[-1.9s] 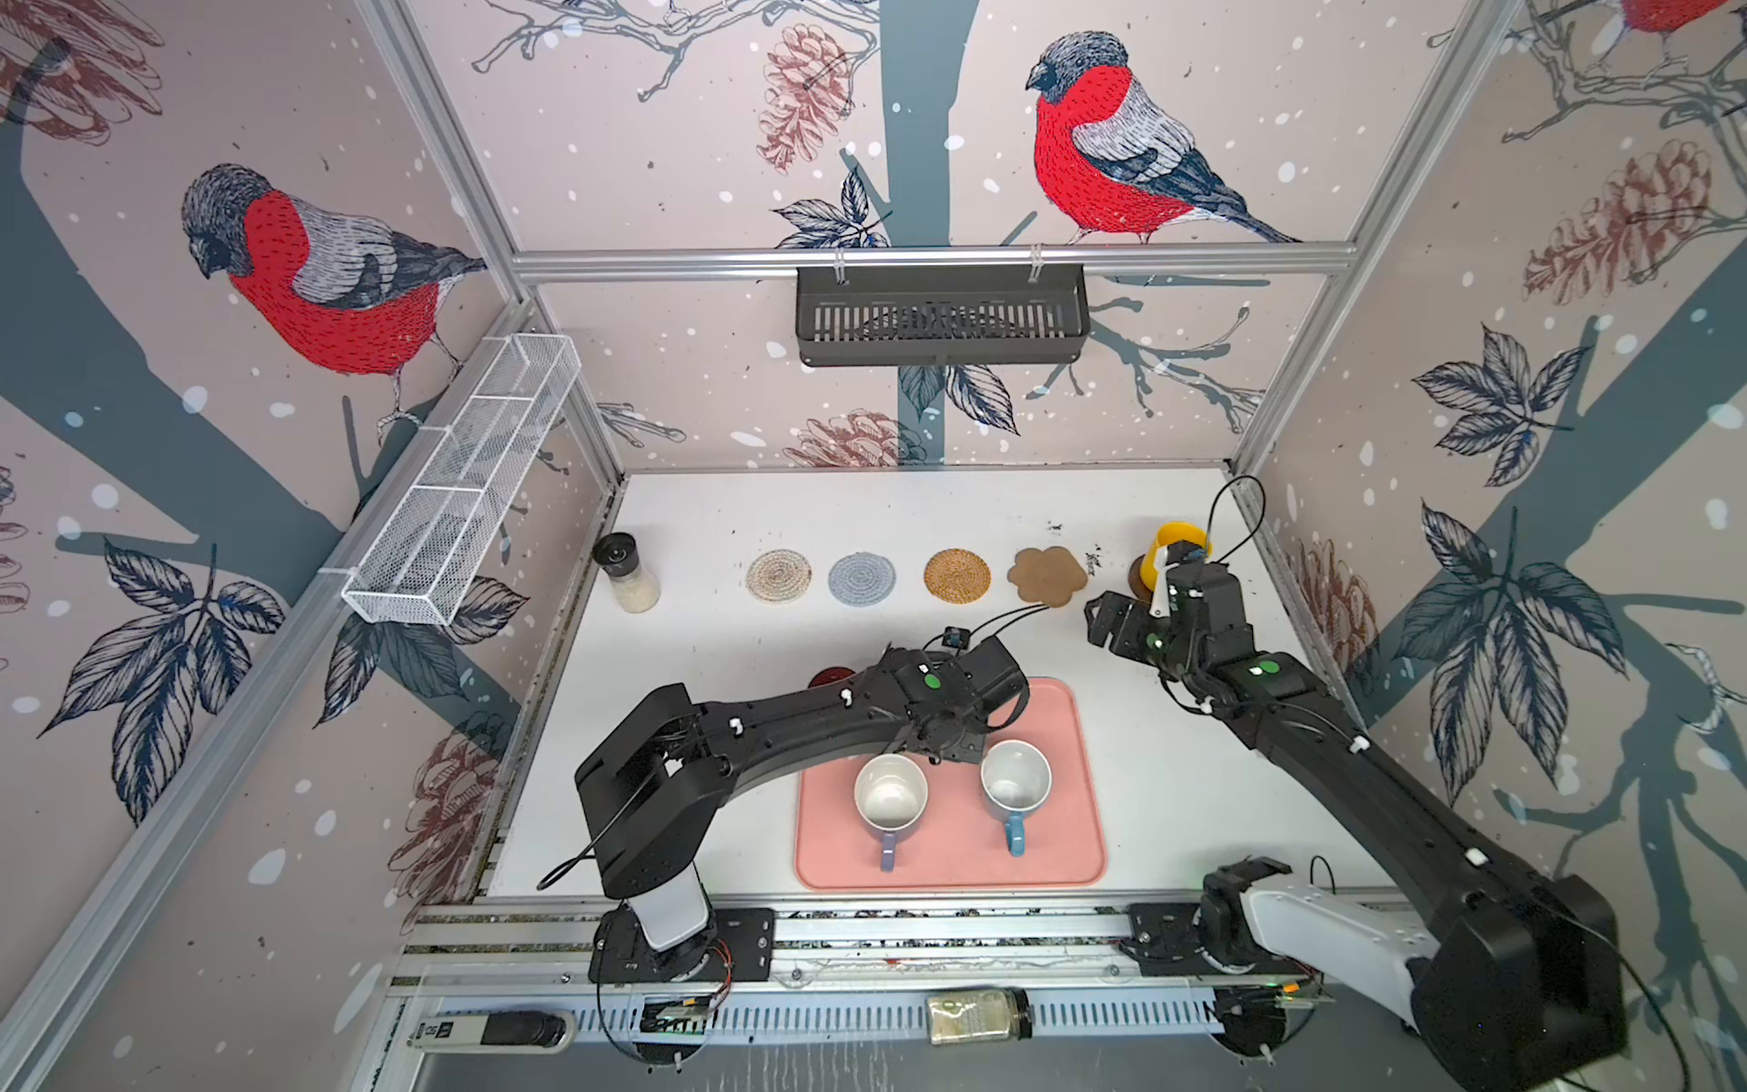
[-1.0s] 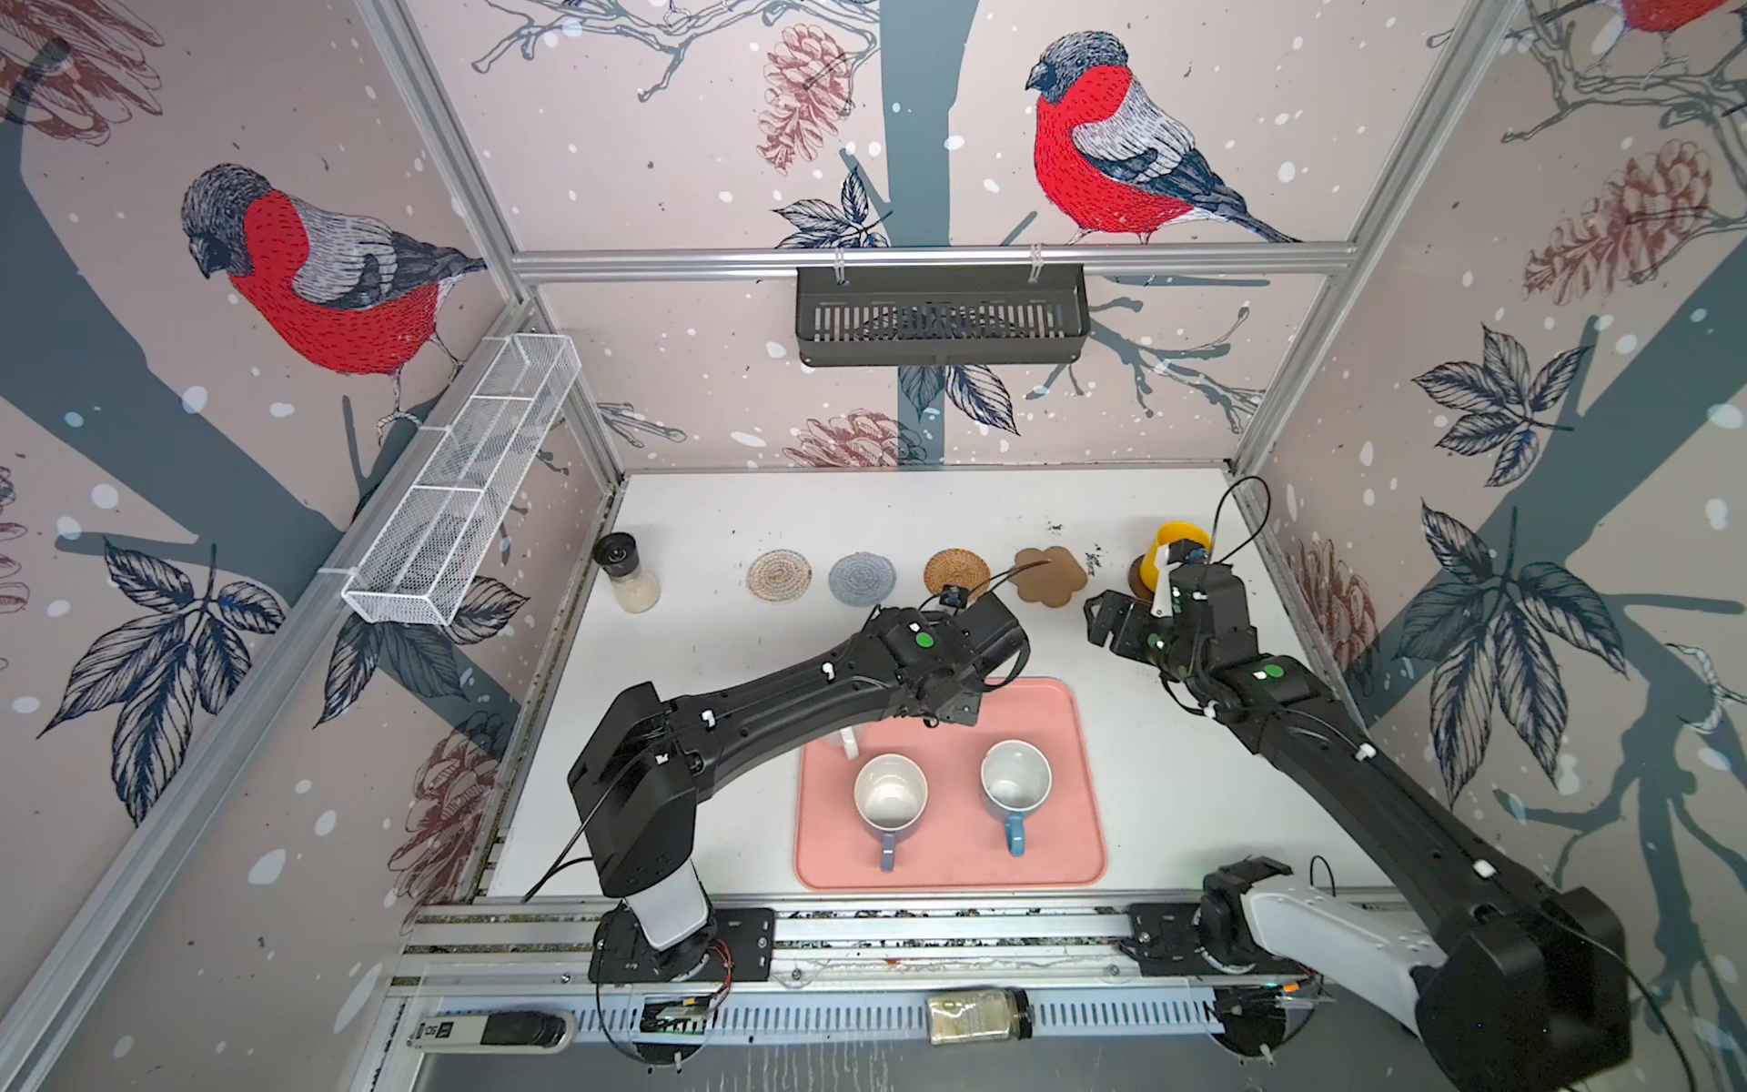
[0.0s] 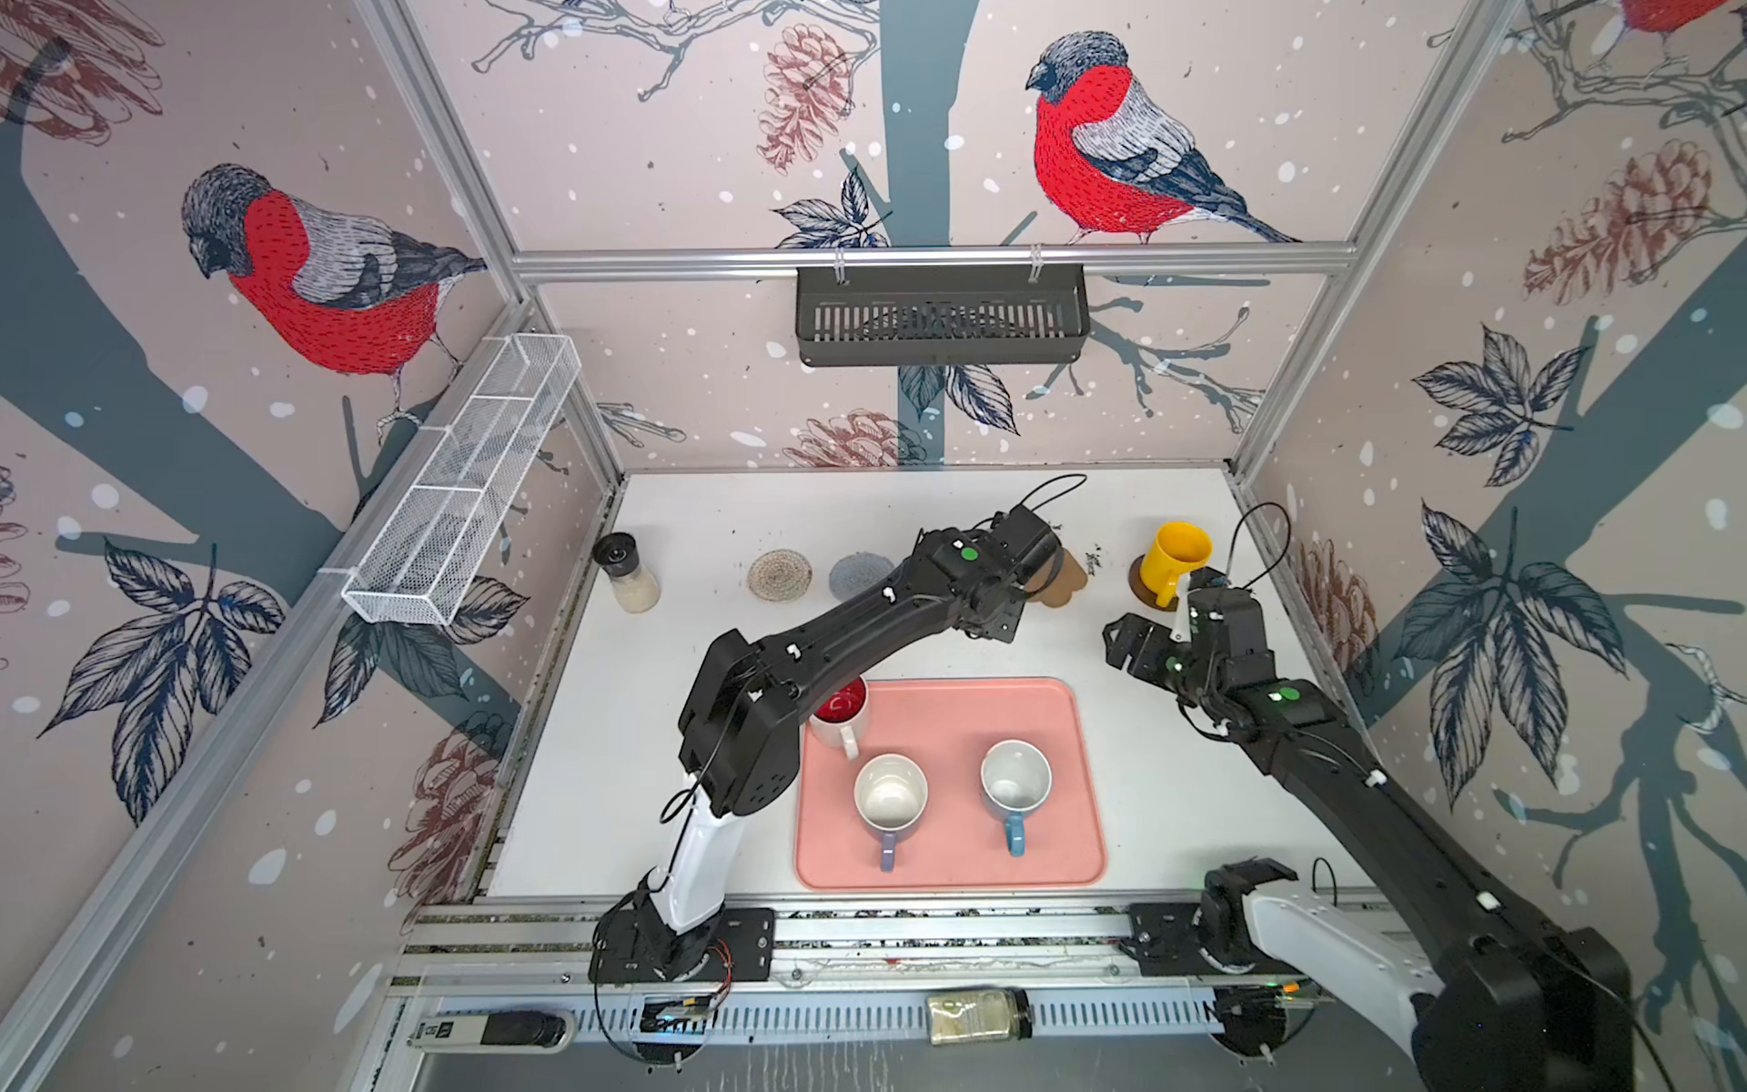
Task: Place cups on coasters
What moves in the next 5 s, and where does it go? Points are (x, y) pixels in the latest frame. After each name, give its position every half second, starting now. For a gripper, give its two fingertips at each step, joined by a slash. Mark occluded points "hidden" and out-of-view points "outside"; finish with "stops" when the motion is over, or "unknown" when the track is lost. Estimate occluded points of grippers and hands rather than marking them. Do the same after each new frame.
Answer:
robot's left gripper: (976, 610)/(986, 613) (1004, 595)/(1014, 598) (1019, 586)/(1028, 589) (1024, 578)/(1032, 581) (1031, 576)/(1039, 579) (1033, 571)/(1042, 575) (1032, 573)/(1041, 576) (1032, 566)/(1047, 571) (1018, 557)/(1065, 574) (1004, 539)/(1064, 559) (957, 559)/(1016, 578)
robot's right gripper: (1106, 631)/(1163, 654) (1103, 641)/(1159, 664) (1101, 645)/(1156, 668) (1096, 648)/(1151, 669) (1094, 650)/(1148, 671) (1093, 651)/(1147, 672) (1091, 651)/(1145, 672) (1089, 652)/(1143, 672) (1089, 654)/(1144, 674) (1087, 647)/(1141, 666) (1060, 651)/(1109, 660)

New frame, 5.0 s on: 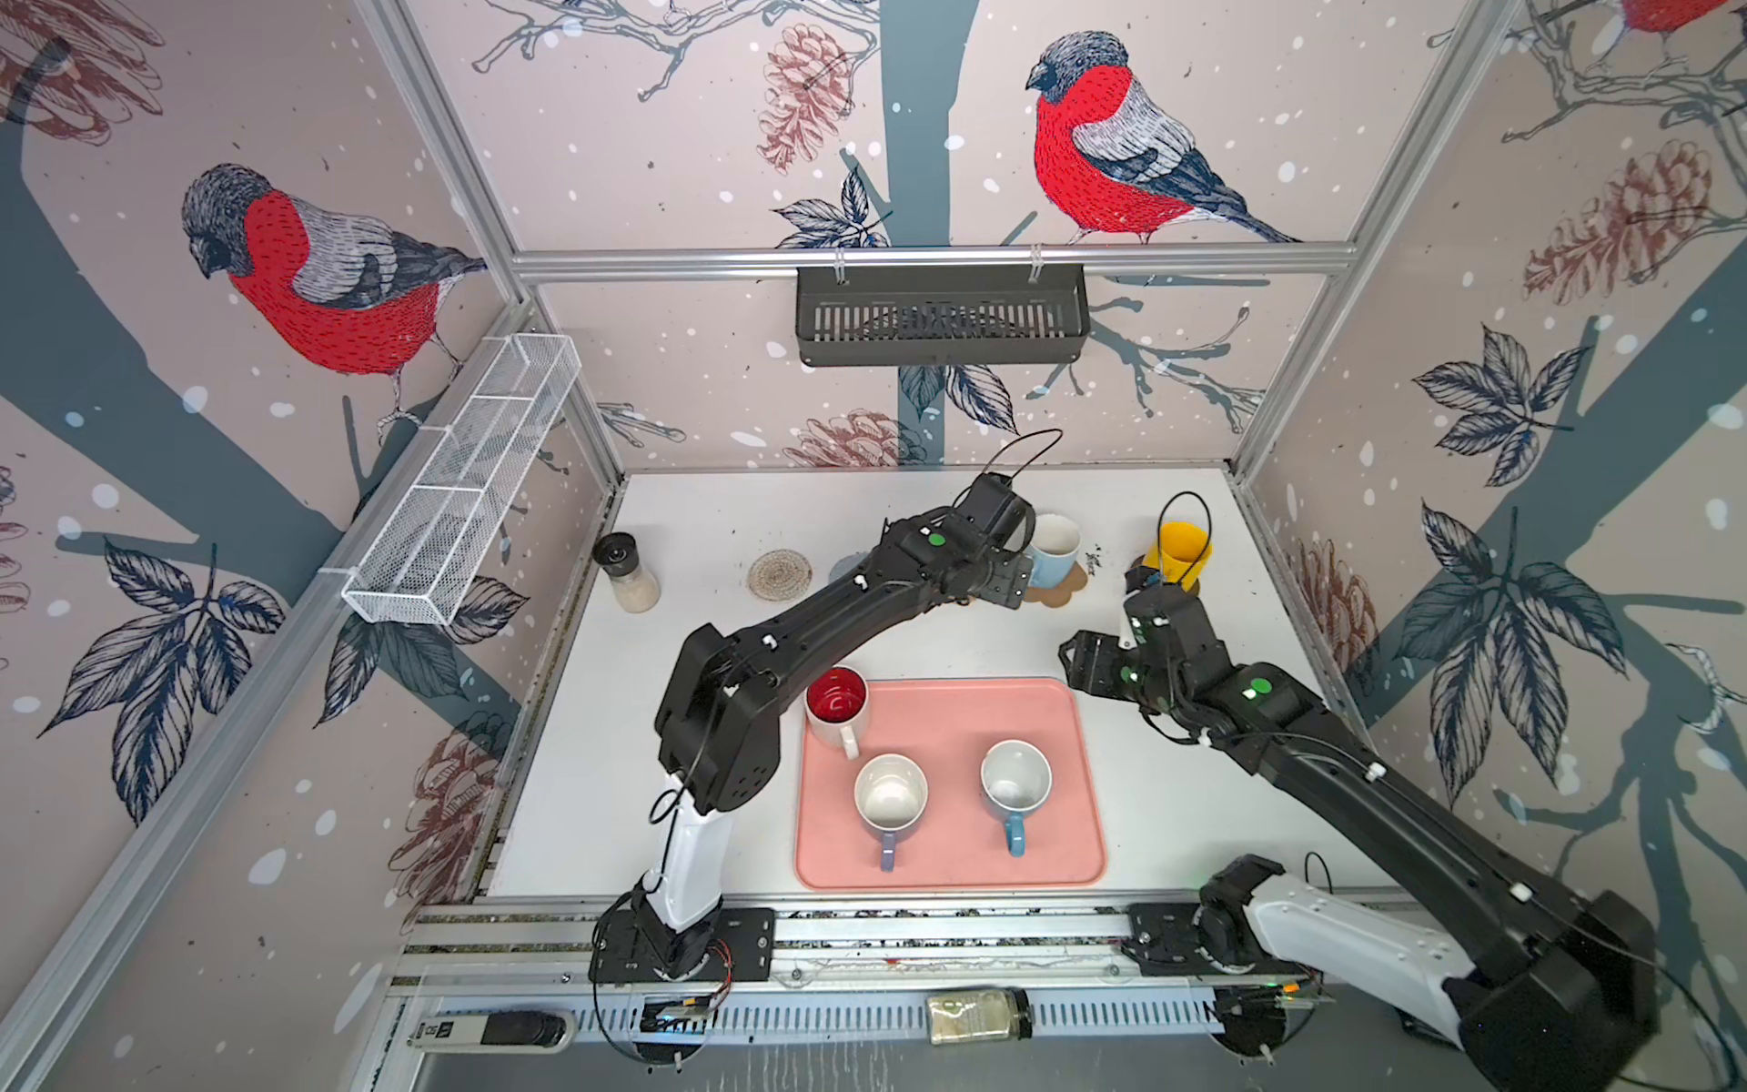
blue mug with white interior: (1016, 786) (1016, 786) (1016, 786) (1016, 786) (1016, 786) hidden hidden hidden hidden (1010, 661) hidden
robot's left gripper: (957, 558)/(1016, 578) (881, 619)/(943, 636) (865, 638)/(925, 650) (867, 641)/(926, 652) (870, 640)/(929, 651) (867, 648)/(926, 658) (863, 654)/(921, 664) (863, 654)/(921, 664) (861, 637)/(922, 647) (818, 626)/(889, 633) (800, 636)/(871, 644)
robot's right gripper: (1060, 651)/(1109, 660) (1030, 712)/(1068, 713) (1019, 780)/(1044, 779) (1012, 810)/(1041, 809) (1007, 824)/(1039, 823) (997, 825)/(1025, 824) (1005, 821)/(1022, 820) (1012, 814)/(1024, 813) (1011, 774)/(1023, 774) (1009, 697)/(1020, 696) (995, 622)/(1006, 621)

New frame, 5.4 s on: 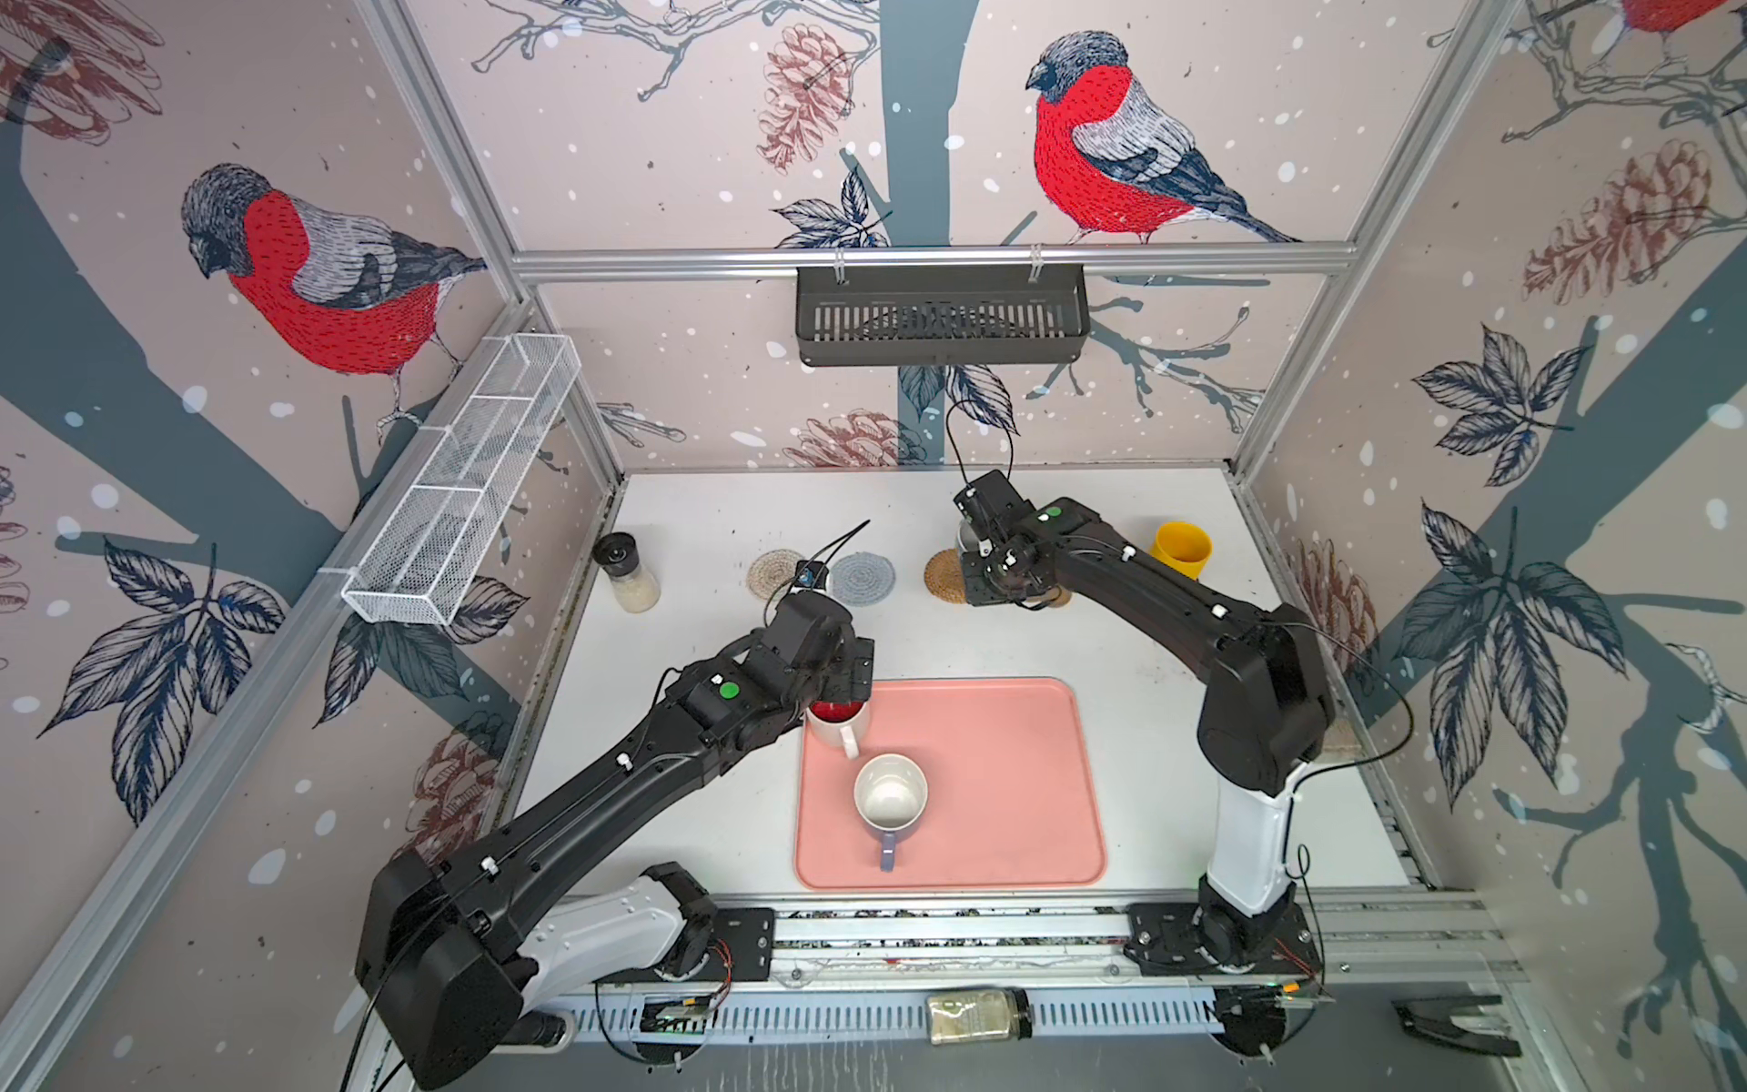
robot's right gripper: (980, 590)/(991, 589) (972, 578)/(982, 578) (962, 577)/(972, 575) (965, 590)/(975, 589) (964, 589)/(974, 588) (964, 589)/(973, 588) (962, 590)/(972, 589) (949, 596)/(979, 593) (943, 597)/(988, 592) (943, 584)/(996, 579) (959, 570)/(1016, 567)

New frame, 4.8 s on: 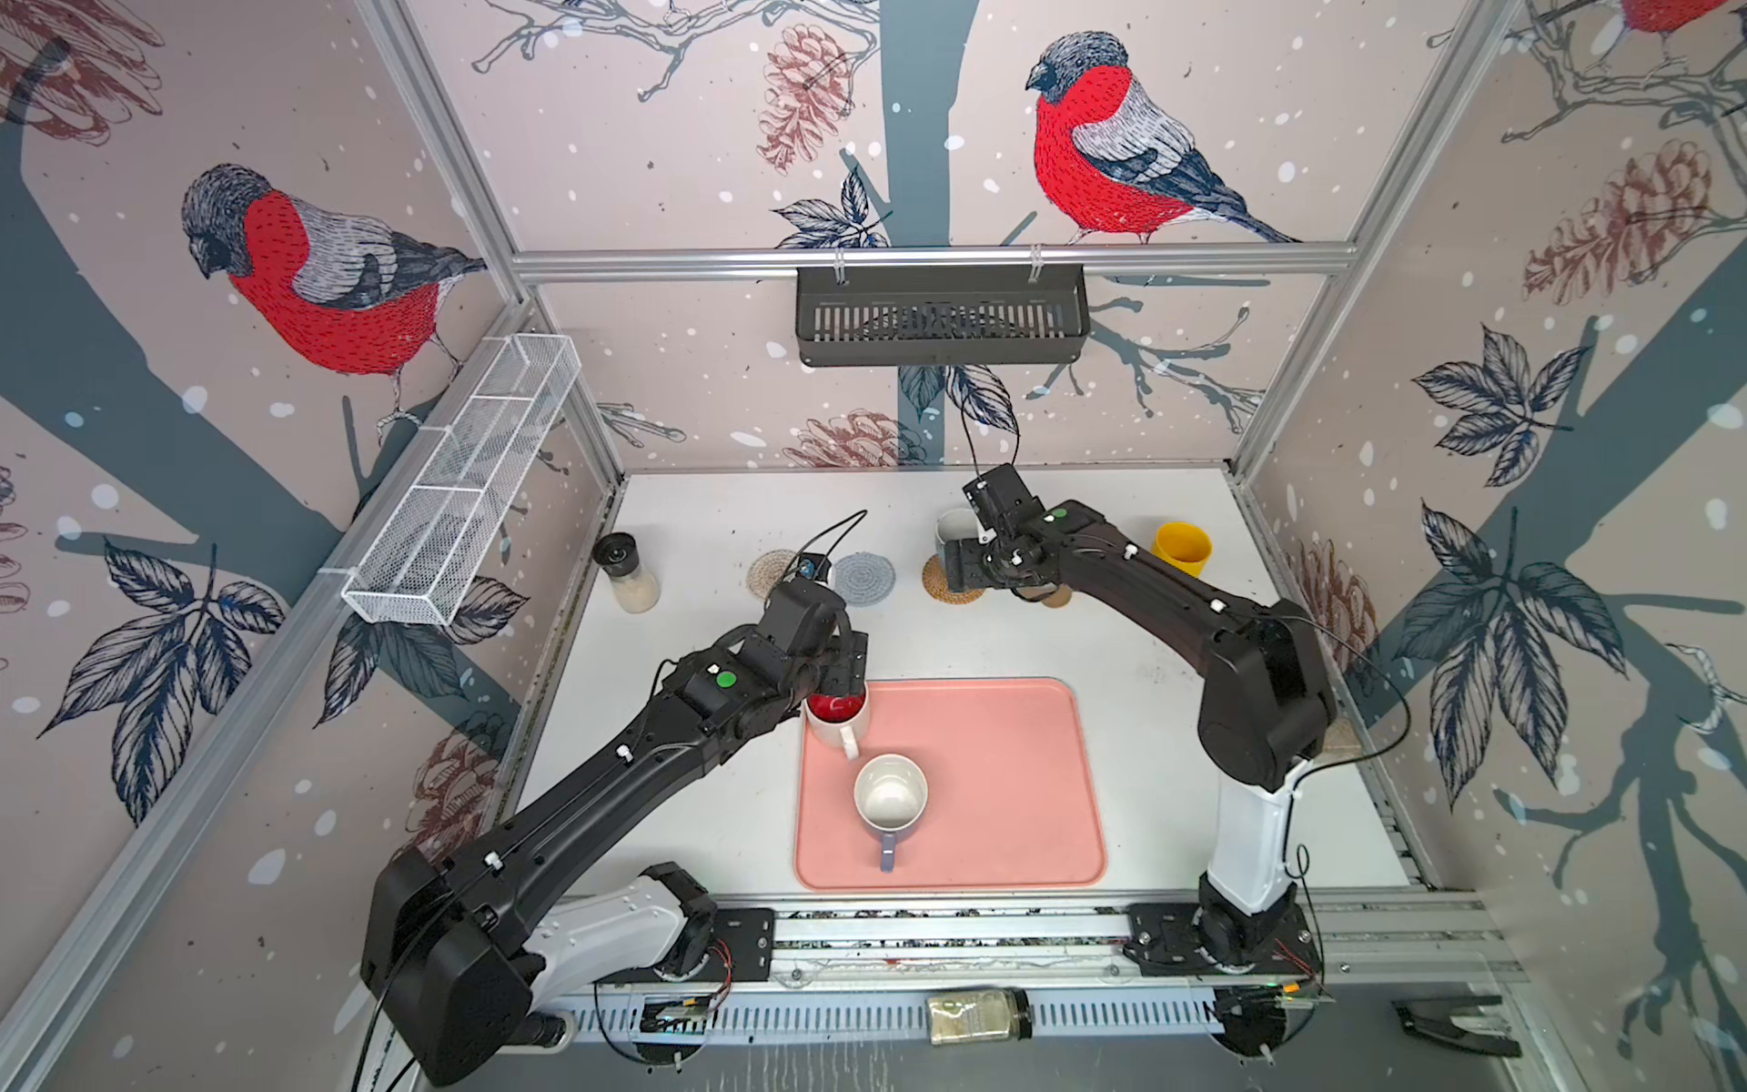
robot's left gripper: (802, 637)/(861, 645) (827, 664)/(849, 669) (810, 730)/(849, 731) (814, 743)/(871, 737) (829, 749)/(879, 742) (829, 738)/(867, 733) (836, 733)/(850, 732) (836, 729)/(847, 727) (831, 710)/(843, 708) (826, 681)/(839, 680) (835, 635)/(846, 636)
robot's right gripper: (948, 574)/(1004, 569) (979, 579)/(1037, 578) (1000, 633)/(1057, 635) (1001, 646)/(1058, 647) stops

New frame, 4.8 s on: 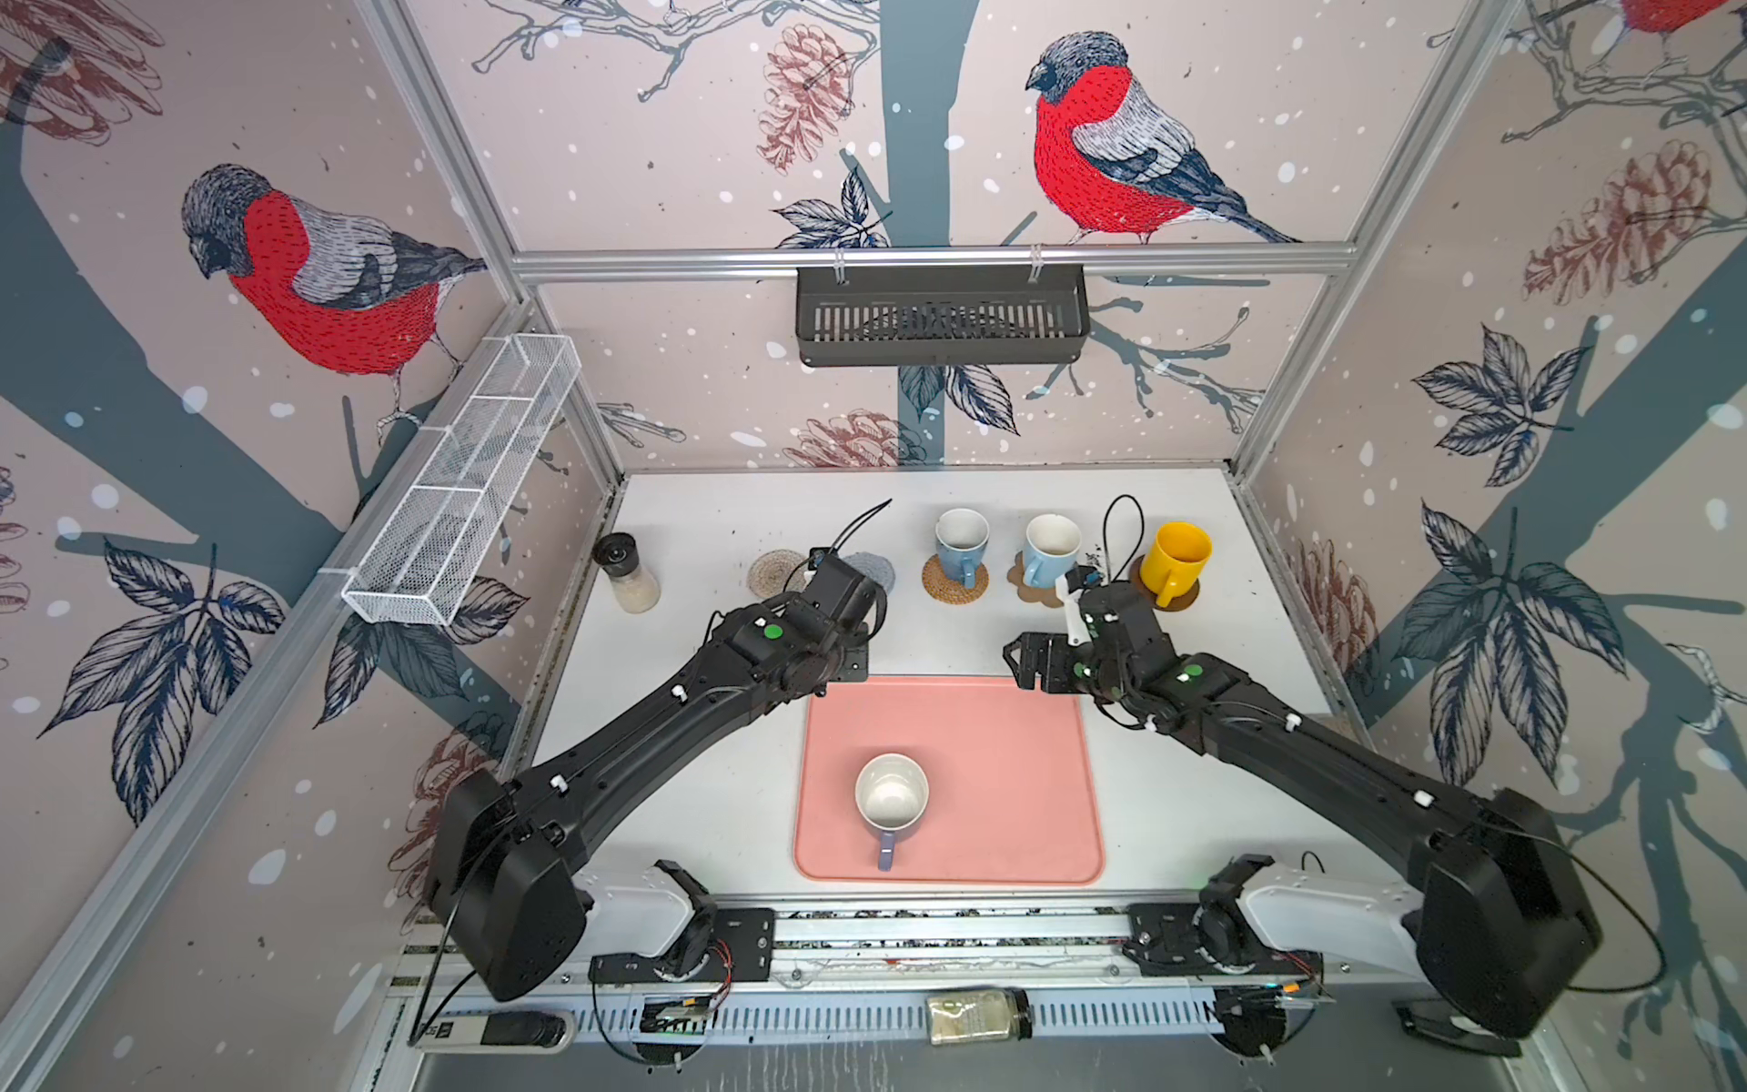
robot's left gripper: (831, 646)/(843, 646) (837, 614)/(848, 615) (845, 579)/(856, 580) (846, 580)/(856, 581) (850, 583)/(860, 584) (851, 582)/(861, 583) (852, 585)/(862, 585) (834, 594)/(882, 594) (814, 582)/(876, 581) (810, 649)/(843, 649) (832, 714)/(834, 714)
robot's right gripper: (1006, 652)/(1062, 654) (1008, 652)/(1065, 654) (1018, 648)/(1076, 652) (1022, 648)/(1079, 653) (1022, 648)/(1078, 654) (1022, 649)/(1078, 655) (1022, 651)/(1078, 658) (1022, 651)/(1077, 658) (1012, 662)/(1060, 664) (986, 718)/(1025, 713) (1021, 734)/(1036, 734)

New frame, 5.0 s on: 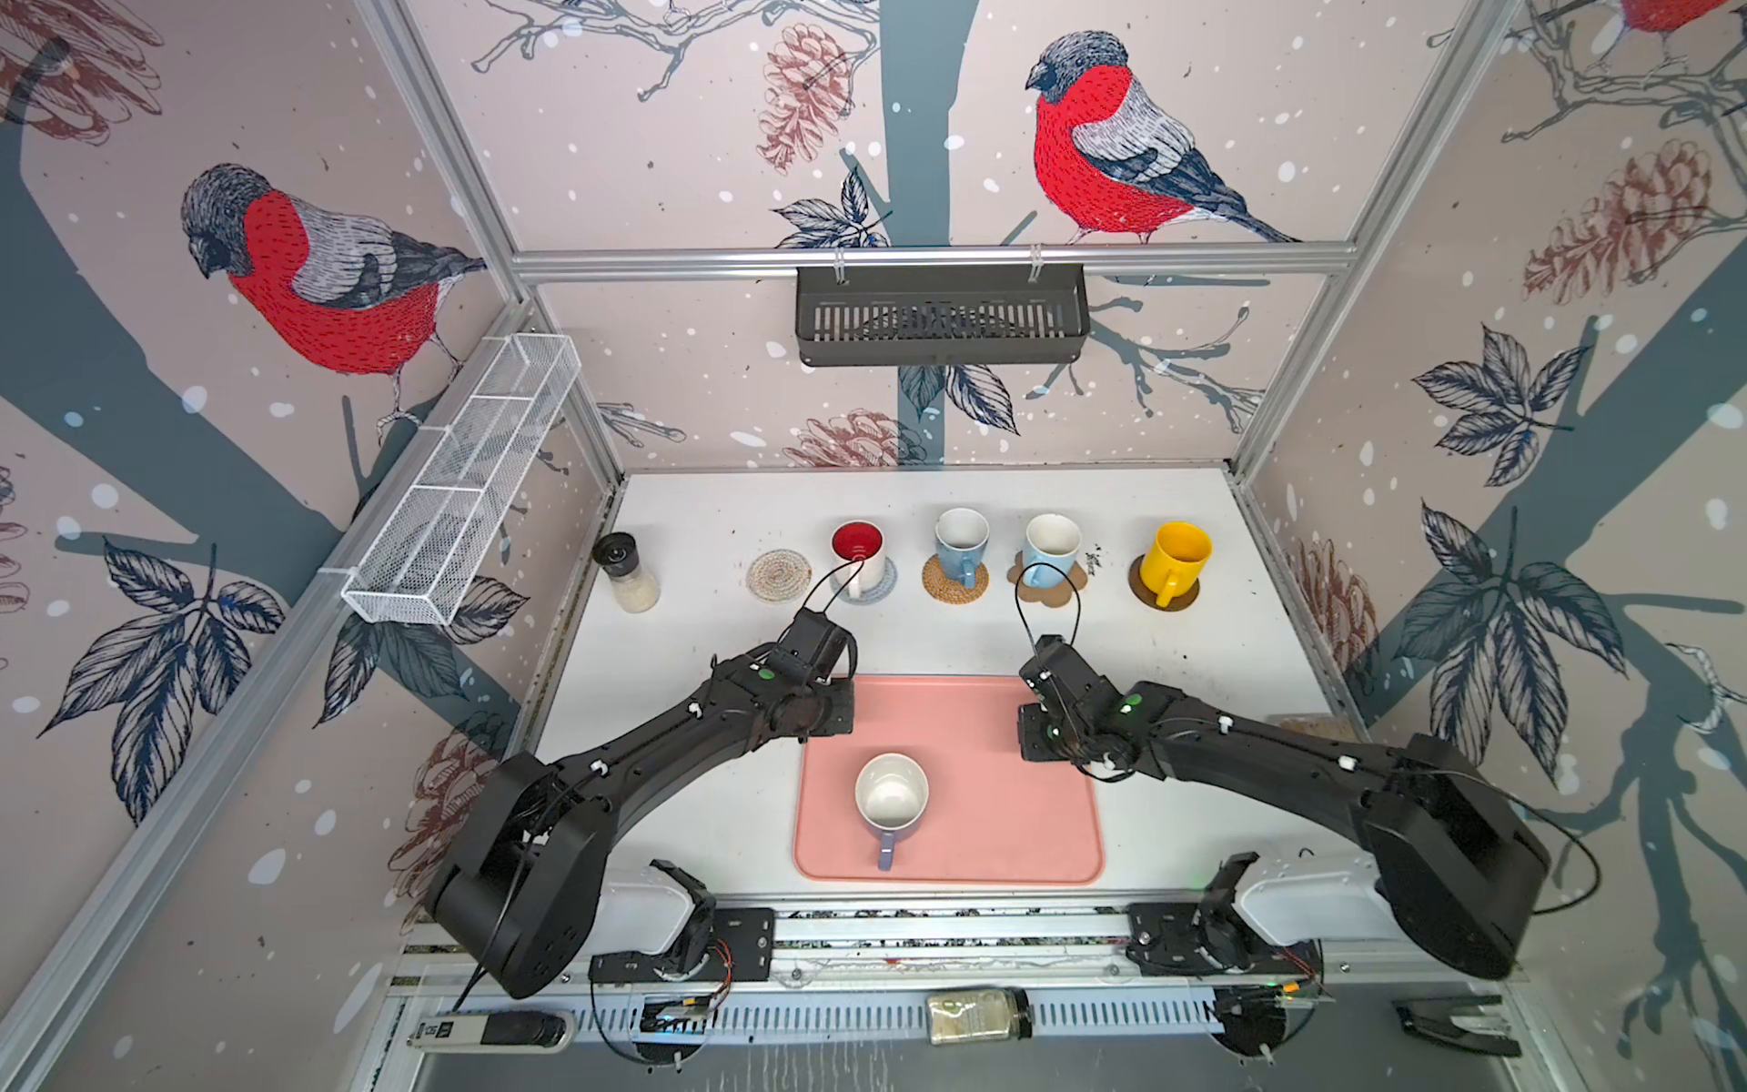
robot's left gripper: (833, 712)/(835, 712) (841, 710)/(844, 710) (844, 687)/(847, 686) (848, 661)/(850, 660) (833, 639)/(851, 635) (800, 651)/(845, 645) (781, 689)/(833, 680) (774, 709)/(827, 698) stops
robot's right gripper: (1022, 733)/(1037, 732) (1031, 703)/(1042, 704) (1025, 678)/(1035, 679) (1019, 655)/(1029, 656) (999, 655)/(1040, 658) (980, 707)/(1019, 705) (944, 767)/(979, 764) (894, 796)/(937, 791) (873, 805)/(914, 800) (895, 792)/(917, 790) (909, 790)/(925, 787)

